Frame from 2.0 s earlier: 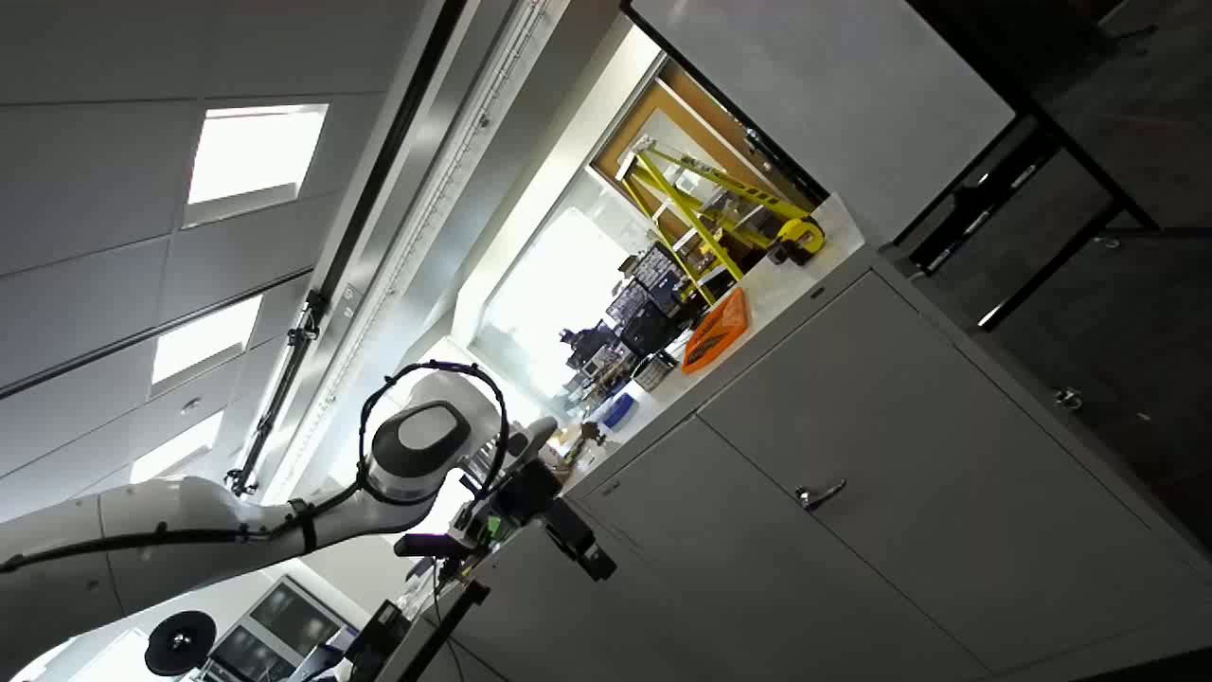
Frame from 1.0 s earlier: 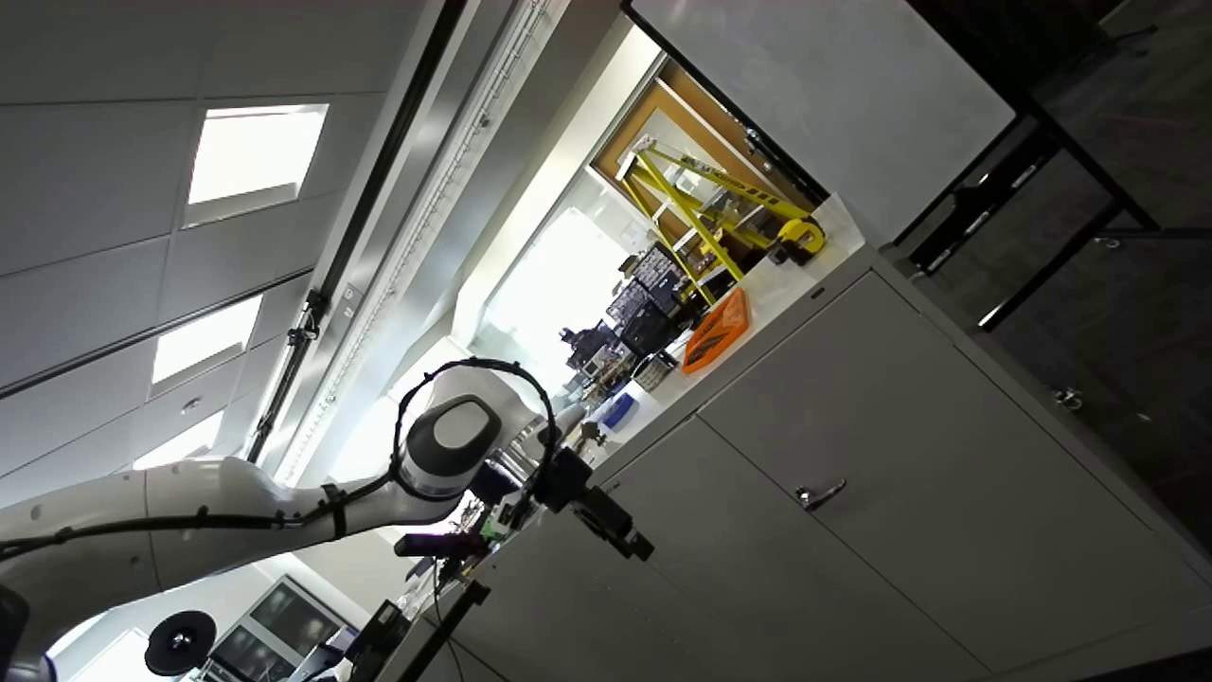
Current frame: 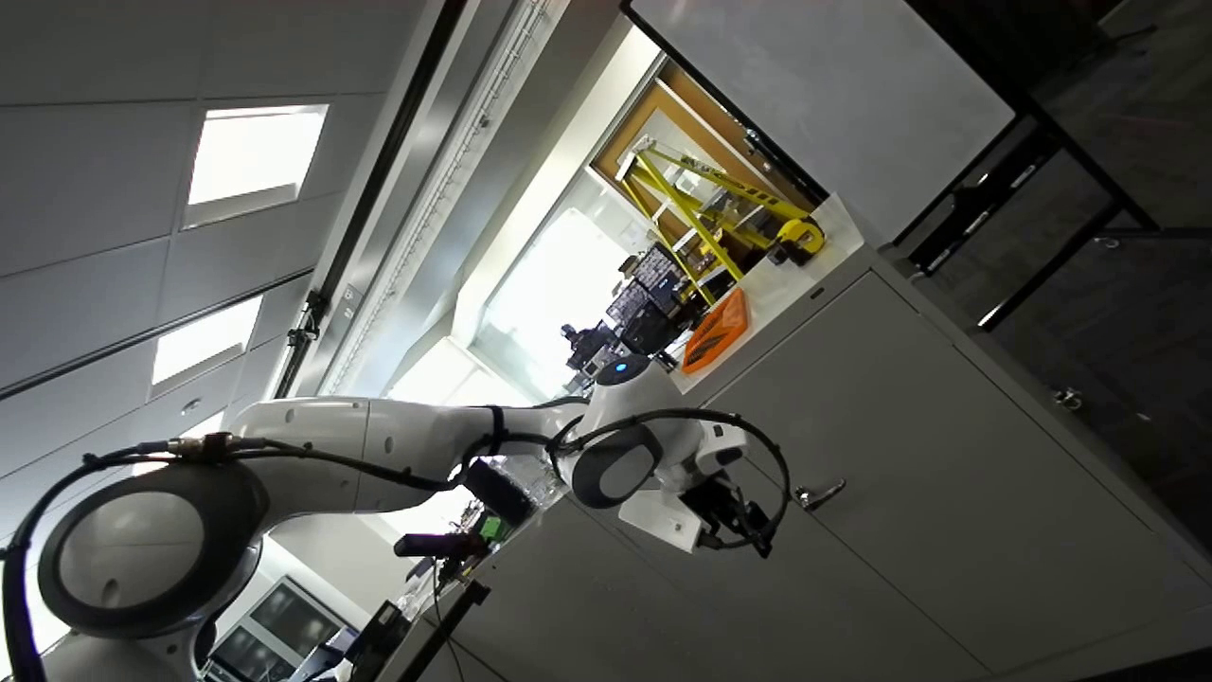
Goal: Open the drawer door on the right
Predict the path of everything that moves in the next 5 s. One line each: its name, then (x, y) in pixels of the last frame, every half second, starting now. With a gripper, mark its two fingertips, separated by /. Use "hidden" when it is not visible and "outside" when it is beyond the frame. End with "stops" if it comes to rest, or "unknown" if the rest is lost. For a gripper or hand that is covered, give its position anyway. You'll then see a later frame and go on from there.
gripper: (766, 548)/(718, 530) (765, 549)/(718, 527) (779, 537)/(731, 505) (801, 520)/(758, 486) (805, 515)/(765, 483) (811, 518)/(770, 486) (846, 529)/(807, 495) (870, 530)/(833, 495) (857, 525)/(824, 493) (842, 517)/(811, 487) (833, 509)/(803, 480)

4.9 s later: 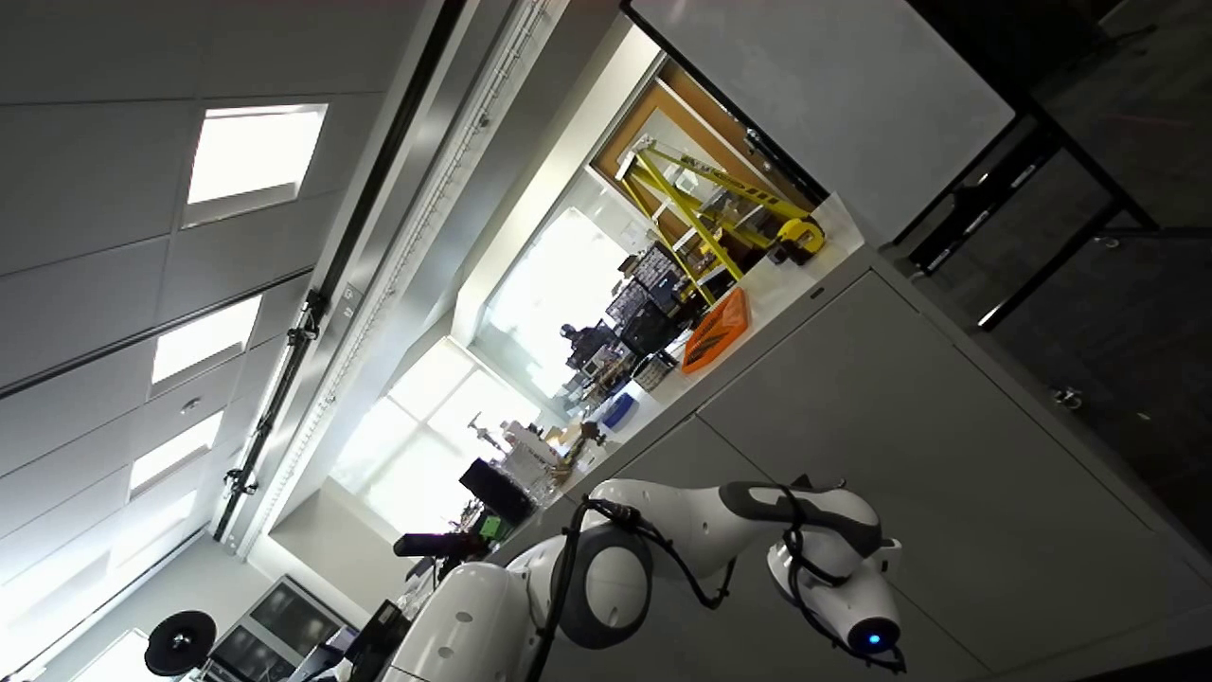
grey metal cabinet door: (947, 485) (947, 485) (947, 485) (947, 485) (947, 485) (947, 489) (949, 496) (953, 504) (957, 510) (963, 516) (967, 518)
gripper: (834, 509)/(803, 481) (831, 508)/(800, 480) (826, 499)/(808, 483) (826, 499)/(818, 492) (826, 499)/(819, 493) (829, 507)/(822, 500) (838, 523)/(829, 516) (854, 544)/(845, 536) (873, 557)/(862, 549) (899, 554)/(871, 533) (920, 570)/(867, 533)

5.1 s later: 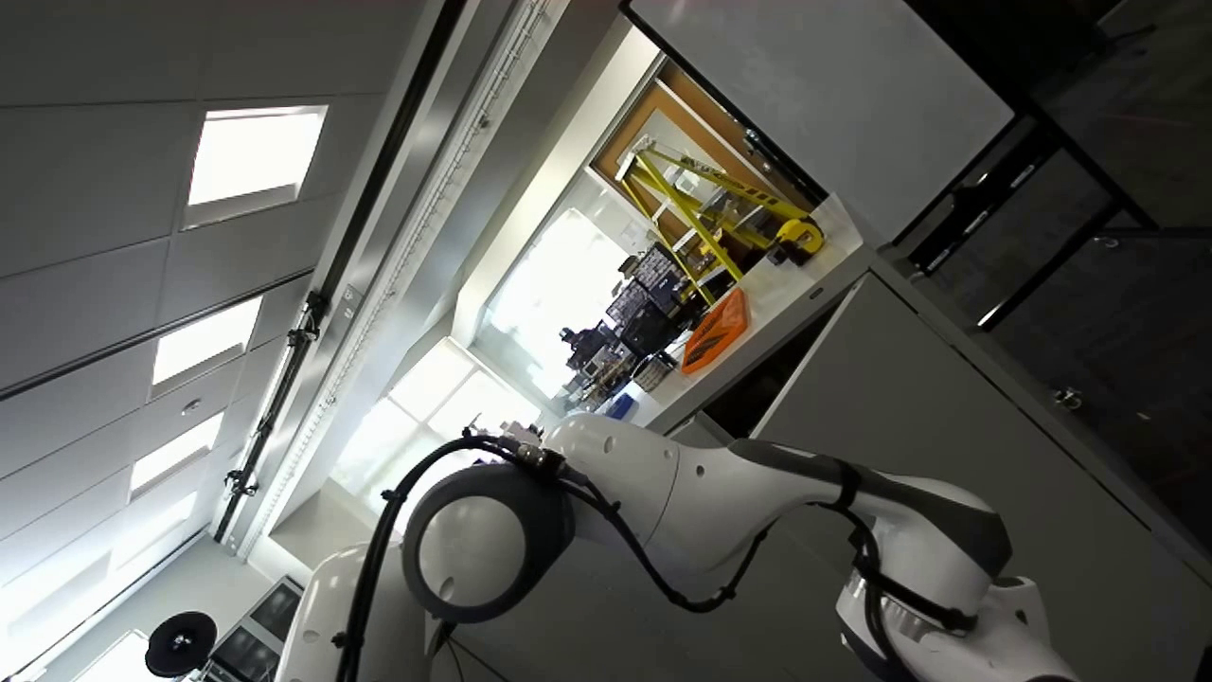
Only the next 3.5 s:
grey metal cabinet door: (968, 519) (972, 521) (977, 525) (982, 527) (987, 528) (992, 529) (996, 529) (1024, 523)
gripper: (921, 577)/(866, 538) (932, 628)/(867, 580) outside/(853, 641) outside/(812, 666) outside/(760, 649) (790, 611)/(749, 596) (810, 533)/(800, 531) (866, 498)/(865, 498)

